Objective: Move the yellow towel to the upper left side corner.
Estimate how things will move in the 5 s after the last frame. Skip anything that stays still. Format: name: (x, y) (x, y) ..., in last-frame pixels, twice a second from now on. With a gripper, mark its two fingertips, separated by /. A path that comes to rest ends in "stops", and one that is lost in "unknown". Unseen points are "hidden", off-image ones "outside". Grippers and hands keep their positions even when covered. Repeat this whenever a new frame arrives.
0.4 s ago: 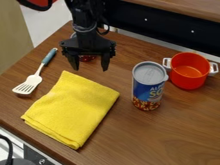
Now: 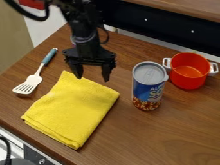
yellow towel: (71, 108) (71, 108) (71, 108) (71, 108) (71, 108) (81, 101) (90, 94) (101, 86) (110, 77) (117, 71) (119, 70)
black robot gripper: (79, 79)/(106, 81) (73, 86)/(93, 89) (66, 94)/(80, 98) (65, 99)/(73, 102) (68, 103)/(70, 104) (81, 96)/(83, 97) (93, 89)/(95, 89) (106, 81)/(108, 81) (116, 73)/(119, 74) (123, 66)/(126, 67) (124, 57)/(127, 58)

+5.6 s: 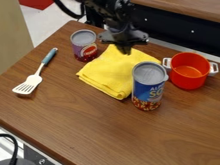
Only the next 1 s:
black robot gripper: (125, 54)/(129, 54) (98, 67)/(102, 68) (85, 92)/(89, 93)

